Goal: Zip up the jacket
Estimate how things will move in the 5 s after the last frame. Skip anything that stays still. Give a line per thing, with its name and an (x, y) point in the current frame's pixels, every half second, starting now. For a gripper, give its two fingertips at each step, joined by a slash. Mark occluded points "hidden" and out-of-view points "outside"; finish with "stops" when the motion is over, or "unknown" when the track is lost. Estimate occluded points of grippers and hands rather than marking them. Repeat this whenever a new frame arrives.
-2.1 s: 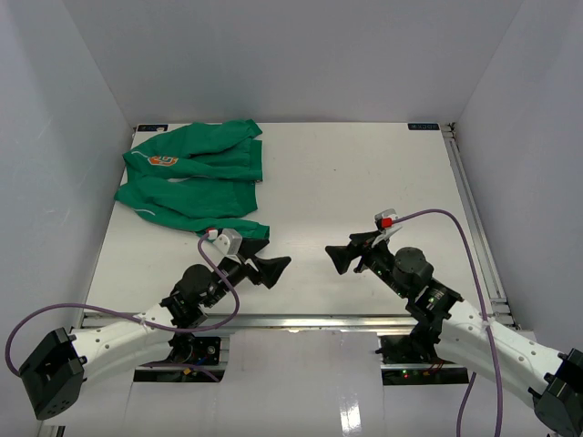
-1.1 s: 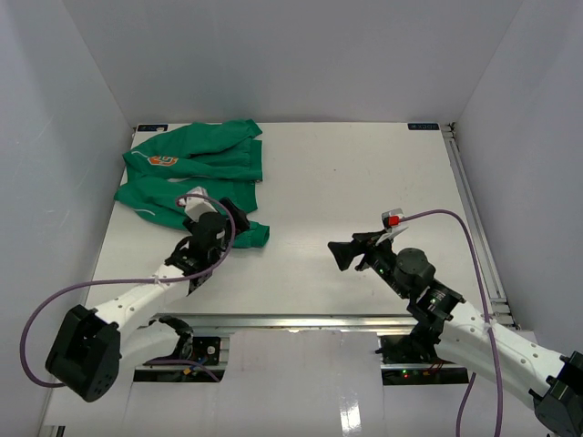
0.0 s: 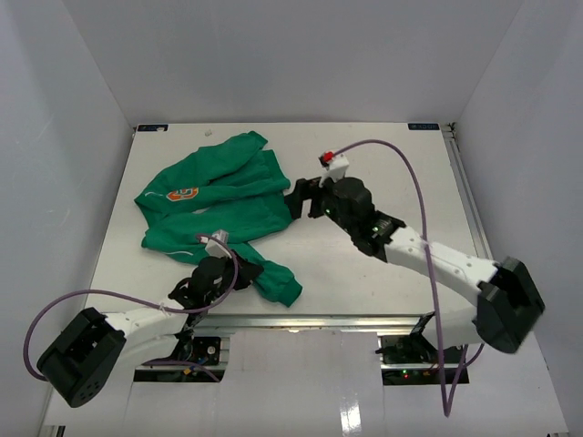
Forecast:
green jacket with orange G: (218, 209) (219, 212) (222, 210) (252, 203) (299, 198) (303, 200) (304, 201) (302, 200) stops
robot's left gripper: (261, 266)/(261, 266) (262, 262)/(262, 262) (259, 263)/(259, 263) (256, 256)/(256, 256) (246, 240)/(257, 236) (255, 235)/(271, 232) (289, 241)/(303, 242) (256, 238)/(276, 233) (257, 230)/(278, 228) (274, 240)/(292, 241) (272, 245)/(289, 247)
robot's right gripper: (285, 199)/(311, 191) (262, 198)/(285, 189) (269, 190)/(285, 186) (324, 205)/(324, 205) (339, 240)/(340, 241) (326, 245)/(340, 245) (331, 245)/(348, 243) (324, 255)/(337, 250) (315, 259)/(326, 253) (319, 267)/(329, 261) (318, 262)/(321, 261)

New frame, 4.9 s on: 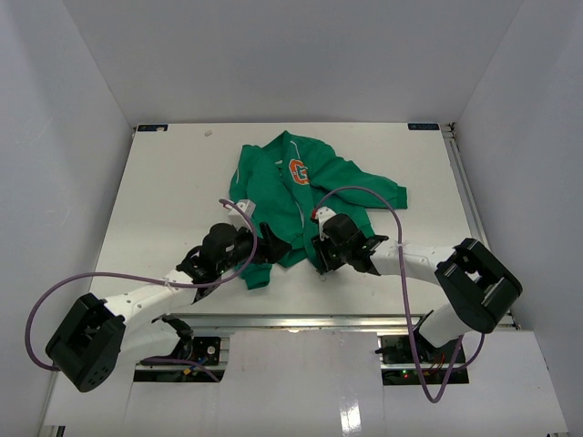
green jacket with orange G: (300, 200) (297, 202) (295, 205) (293, 207) stops
robot's left gripper: (273, 243)/(290, 245) (271, 244)/(289, 246) (277, 244)/(292, 247) (289, 258)/(297, 259) (297, 257)/(302, 258) (301, 259)/(301, 259) (303, 259)/(303, 259) (304, 260)/(304, 260) (304, 260)/(304, 260) (293, 244)/(301, 245) (271, 238)/(284, 238)
robot's right gripper: (317, 263)/(324, 260) (318, 263)/(318, 263) (305, 258)/(305, 258) (300, 258)/(300, 258) (298, 260)/(298, 260) (298, 269)/(303, 265) (297, 271)/(301, 266) (299, 269)/(301, 267) (301, 268)/(301, 268) (303, 266)/(303, 266) (318, 253)/(318, 253)

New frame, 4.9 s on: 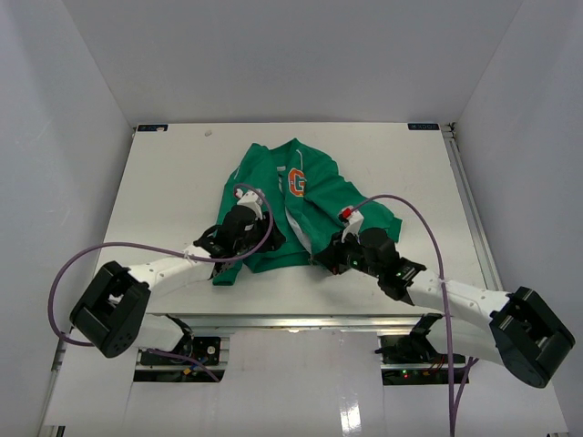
robot's left gripper: (271, 238)/(284, 238) (277, 238)/(292, 238) (278, 236)/(278, 236) (252, 235)/(262, 234) (263, 237)/(276, 236) (268, 245)/(282, 246) (274, 245)/(275, 245) stops
robot's right gripper: (315, 256)/(315, 256) (331, 248)/(331, 248) (334, 247)/(334, 247) (335, 247)/(335, 247) (336, 248)/(336, 248) (338, 249)/(338, 249) stops

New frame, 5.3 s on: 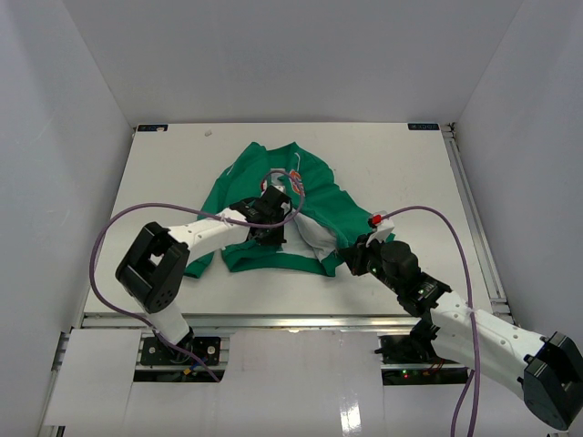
robot's left gripper: (278, 242)/(278, 242) (278, 243)/(278, 243) (278, 243)/(284, 243) (277, 248)/(286, 249) (277, 249)/(284, 249) (276, 248)/(286, 249) (281, 248)/(281, 248) (282, 242)/(282, 242) (283, 243)/(283, 243) (279, 244)/(289, 244) (280, 244)/(291, 245)

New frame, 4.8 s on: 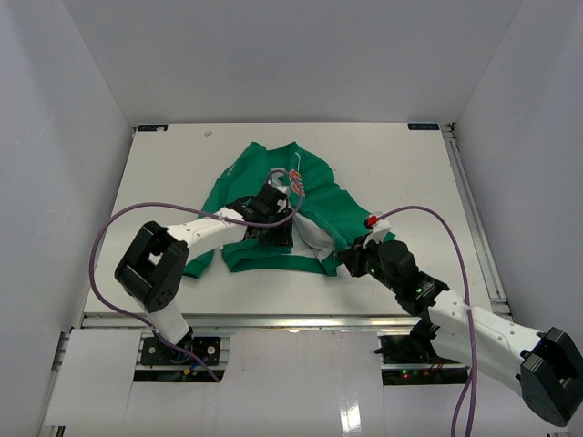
green jacket with orange G: (284, 215) (284, 215) (284, 215) (284, 215) (284, 215) (284, 216) (284, 217) (283, 218) (282, 219) (281, 220) (279, 226)
robot's left gripper: (278, 244)/(291, 244) (277, 247)/(287, 247) (278, 247)/(284, 248) (280, 244)/(280, 244) (281, 242)/(282, 242) (282, 243)/(282, 243) (282, 244)/(282, 244) (287, 242)/(287, 242) (281, 242)/(281, 242) (276, 242)/(276, 242) (276, 240)/(276, 240)
robot's right gripper: (339, 253)/(339, 253) (339, 252)/(339, 252) (339, 252)/(339, 252) (339, 251)/(339, 251) (339, 252)/(339, 252) (339, 252)/(339, 252) (339, 252)/(339, 252) (327, 260)/(327, 260) (312, 260)/(312, 260) (299, 259)/(299, 259) (293, 257)/(293, 257)

